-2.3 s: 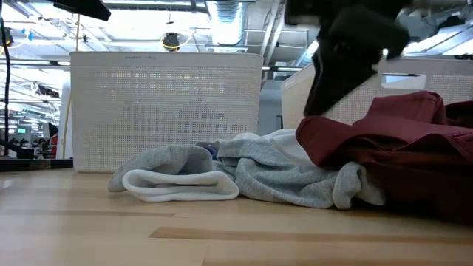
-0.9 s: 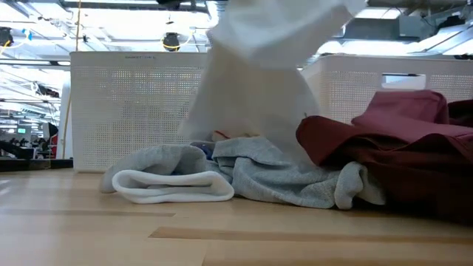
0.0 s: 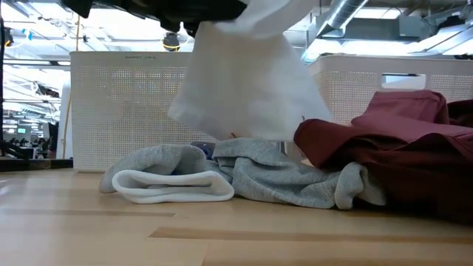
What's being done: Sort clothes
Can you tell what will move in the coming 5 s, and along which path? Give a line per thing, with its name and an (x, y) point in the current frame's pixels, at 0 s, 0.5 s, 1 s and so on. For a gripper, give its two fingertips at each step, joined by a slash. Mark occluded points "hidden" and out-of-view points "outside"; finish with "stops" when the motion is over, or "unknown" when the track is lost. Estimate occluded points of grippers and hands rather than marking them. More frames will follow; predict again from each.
white cloth: (248, 66) (249, 62) (251, 38) (279, 8) (290, 7) (309, 18) (299, 19) (285, 21) (264, 22) (259, 22) (258, 21)
left gripper: (246, 7)/(233, 15) (250, 21)/(240, 22) outside outside outside outside outside outside outside outside outside

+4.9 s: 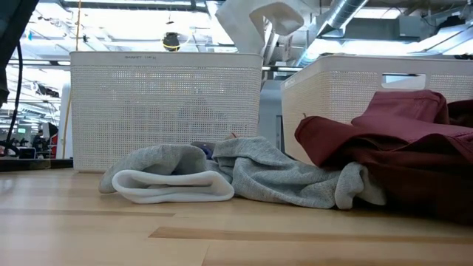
white cloth: (259, 21) (257, 20) (255, 18) (241, 16) (247, 16) (280, 25) (313, 45) (347, 65) hidden hidden hidden
left gripper: outside outside outside outside outside outside outside outside outside (218, 91)/(196, 76) (190, 122)/(194, 118)
right gripper: outside outside outside outside outside outside outside (353, 50)/(349, 47) (359, 70)/(352, 68) (365, 87)/(354, 85) (371, 89)/(348, 86)

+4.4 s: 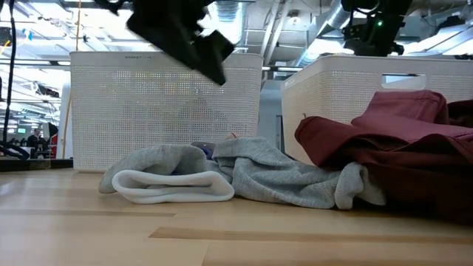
navy blue sock: (202, 160) (202, 160) (201, 159) (201, 157) (202, 152) (205, 137) (217, 85) (228, 33) (236, 19) (236, 31) (231, 35)
left gripper: (223, 84)/(196, 68) (195, 116)/(194, 110) (173, 149)/(191, 148) (170, 166)/(190, 162) (186, 155)/(198, 152) (200, 135)/(205, 132) (203, 76)/(208, 72) (205, 16)/(210, 12) (210, 3)/(215, 0) (210, 13)/(215, 9) (205, 15)/(211, 10)
right gripper: (364, 86)/(355, 85) (370, 89)/(349, 86) (369, 87)/(343, 83) (356, 73)/(337, 67) (339, 53)/(328, 44) (327, 34)/(322, 23) (334, 23)/(329, 14) (341, 11)/(336, 4) (279, 10)/(273, 0) (229, 9)/(233, 1) (223, 18)/(229, 14)

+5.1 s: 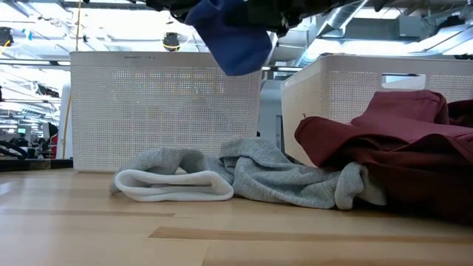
navy blue sock: (231, 35) hidden hidden (319, 2) (331, 10) (349, 39) hidden hidden hidden hidden hidden
left gripper: (204, 15)/(210, 10) outside outside outside outside outside outside outside (128, 14)/(132, 13) (120, 9)/(125, 7) (129, 18)/(133, 16)
right gripper: (224, 20)/(229, 17) outside outside outside (341, 0)/(336, 0) (349, 27)/(344, 24) (353, 59)/(348, 56) (356, 76)/(351, 74) (359, 90)/(353, 88) (369, 95)/(344, 91) (355, 73)/(338, 69)

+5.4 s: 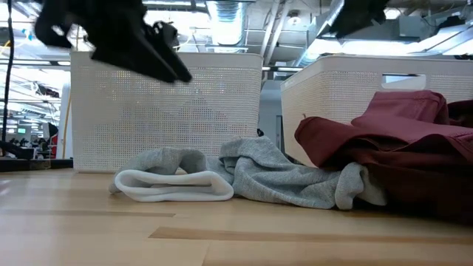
cream and red sock: (242, 157) (242, 157) (242, 157) (242, 157) (242, 150) (241, 134) (239, 112) (228, 68) (220, 47) (217, 35) (238, 31)
left gripper: (172, 83)/(189, 81) (194, 115)/(204, 110) (201, 135)/(212, 131) (209, 154)/(220, 151) (215, 154)/(225, 151) (219, 124)/(227, 120) (220, 90)/(225, 85) (207, 41)/(212, 36) (195, 20)/(201, 15) (188, 8)/(194, 3) (184, 5)/(191, 2)
right gripper: (337, 38)/(328, 31) outside outside outside (293, 16)/(288, 11) (283, 12)/(278, 7) (269, 11)/(264, 6) (234, 19)/(229, 13) (223, 36)/(223, 31) (222, 45)/(225, 41) (242, 15)/(240, 10)

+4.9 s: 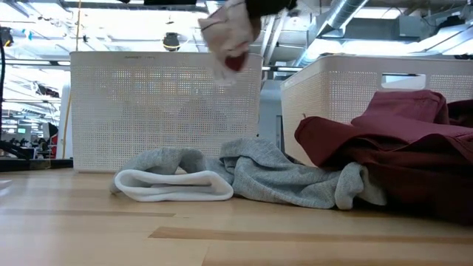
cream and red sock: (231, 34) (269, 21) (308, 9) (339, 49) hidden hidden hidden hidden hidden hidden hidden
left gripper: (190, 4)/(197, 1) (161, 9)/(167, 7) (132, 15)/(137, 13) (132, 15)/(137, 14) (132, 16)/(137, 14) (132, 16)/(137, 14) (132, 16)/(137, 14) (132, 17)/(136, 15) (131, 18)/(135, 17) (130, 20)/(135, 18) (113, 41)/(128, 31)
right gripper: (234, 16)/(232, 11) (274, 8)/(271, 6) (314, 0)/(310, 0) (344, 36)/(339, 34) (351, 68)/(346, 65) (355, 91)/(337, 87) (354, 83)/(337, 79) (337, 68)/(323, 64) (316, 53)/(307, 48) (295, 38)/(290, 33) (256, 102)/(249, 96)

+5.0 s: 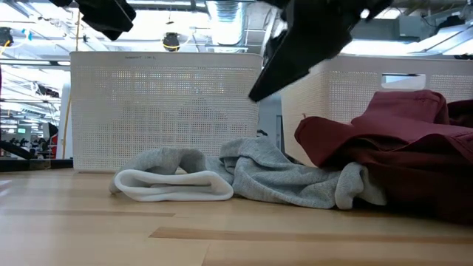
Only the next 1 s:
gray sock with white cuff: (294, 176) (297, 180) (300, 183)
left gripper: (113, 41)/(128, 31) (108, 54)/(130, 53) (102, 67)/(132, 75)
right gripper: (256, 102)/(249, 96) (254, 136)/(246, 128) (252, 169)/(242, 159)

